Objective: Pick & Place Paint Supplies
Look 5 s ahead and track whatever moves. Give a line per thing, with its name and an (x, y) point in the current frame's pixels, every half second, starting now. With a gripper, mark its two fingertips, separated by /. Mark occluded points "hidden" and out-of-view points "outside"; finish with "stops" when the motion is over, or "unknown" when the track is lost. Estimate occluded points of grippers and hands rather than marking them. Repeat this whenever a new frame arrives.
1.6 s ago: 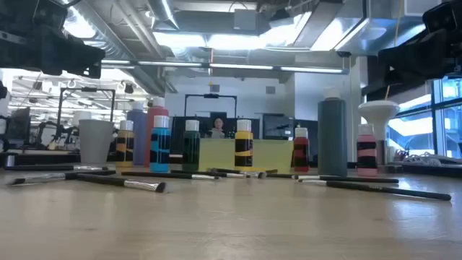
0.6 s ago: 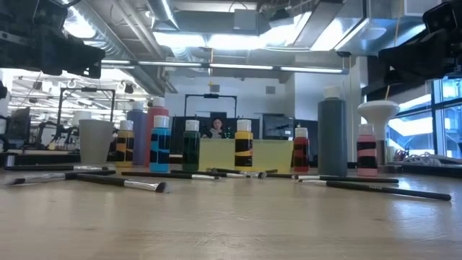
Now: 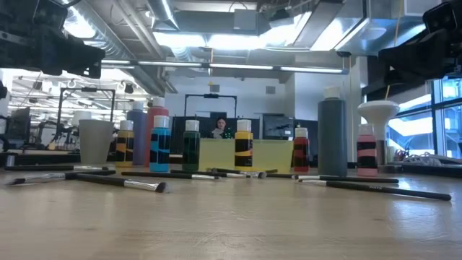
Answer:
robot's left gripper: (102, 54)/(102, 54) (102, 54)/(102, 54) (102, 54)/(102, 54) (102, 46)/(102, 46) (102, 15)/(102, 14) (118, 18)/(109, 7) outside outside outside (168, 35)/(176, 32) (160, 76)/(167, 76)
robot's right gripper: (380, 54)/(380, 54) (380, 54)/(380, 54) (382, 53)/(382, 53) (386, 36)/(386, 36) (386, 27)/(385, 27) (388, 12)/(370, 27) outside/(369, 12) outside/(366, 14) outside/(364, 14) (363, 15)/(355, 32) (362, 15)/(354, 33)

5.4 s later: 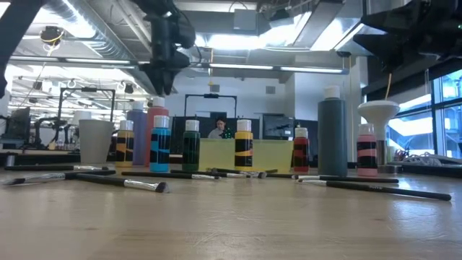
tall pink paint bottle: hidden hidden hidden hidden hidden hidden (192, 94) (206, 107) (205, 121) (205, 121) (204, 132)
robot's left gripper: (160, 97)/(167, 96) (157, 102)/(163, 101) (153, 107)/(160, 107) (152, 115)/(158, 114) (152, 114)/(156, 114) (163, 90)/(167, 89) (188, 61)/(193, 59) (199, 88)/(203, 86) (197, 98)/(201, 96) (199, 97)/(203, 95) (199, 108)/(203, 106)
robot's right gripper: (361, 20)/(353, 38) (361, 21)/(353, 38) (361, 21)/(353, 38) (359, 24)/(353, 40) (358, 25)/(353, 40) (358, 26)/(353, 41) (358, 26)/(353, 41) (358, 26)/(353, 41) (357, 29)/(352, 43) stops

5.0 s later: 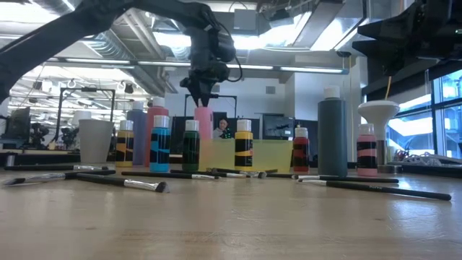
robot's left gripper: (199, 108)/(203, 106) (198, 111)/(203, 109) (199, 111)/(204, 108) (199, 111)/(204, 108) (200, 111)/(205, 108) (198, 89)/(203, 86) (187, 15)/(190, 6) (125, 8)/outside (86, 70)/(86, 65) (94, 114)/(98, 116) (99, 144)/(102, 145)

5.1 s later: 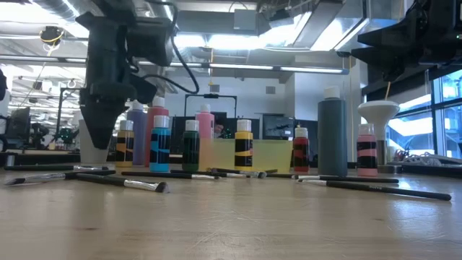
robot's left gripper: (98, 147)/(101, 148) (105, 152)/(109, 153) (104, 162)/(107, 165) (99, 162)/(103, 165) (106, 154)/(111, 156) (102, 153)/(106, 155) (102, 154)/(107, 156) (96, 163)/(102, 165) (93, 171)/(98, 174) (95, 172)/(98, 174) (95, 174)/(95, 174)

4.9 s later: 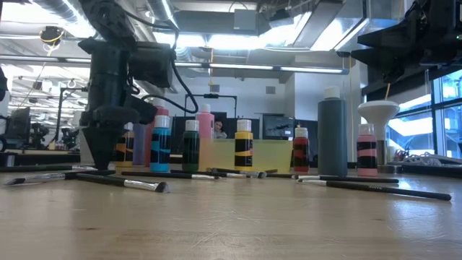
black-handled paintbrush: (51, 168) (51, 168) (64, 136) (88, 89) (113, 42) (107, 61) (105, 89) (98, 107) (98, 107) (99, 109) hidden
robot's left gripper: (95, 173)/(96, 174) (95, 169)/(95, 170) (119, 125)/(119, 125) (145, 39)/(145, 39) (124, 23)/(124, 23) (114, 44)/(114, 44) (110, 72)/(110, 72) (103, 88)/(103, 88) (102, 89)/(103, 89) (102, 89)/(106, 90) (100, 89)/(110, 90)

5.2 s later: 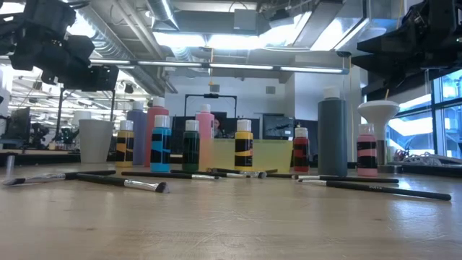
robot's left gripper: (99, 88)/(111, 89) (132, 56)/(138, 55) (137, 46)/(143, 43) (148, 70)/(155, 68) (142, 92)/(150, 92) (136, 95)/(144, 95) (134, 100)/(142, 100) (132, 108)/(140, 109) (133, 108)/(139, 109) (133, 108)/(137, 110) (136, 101)/(141, 102)

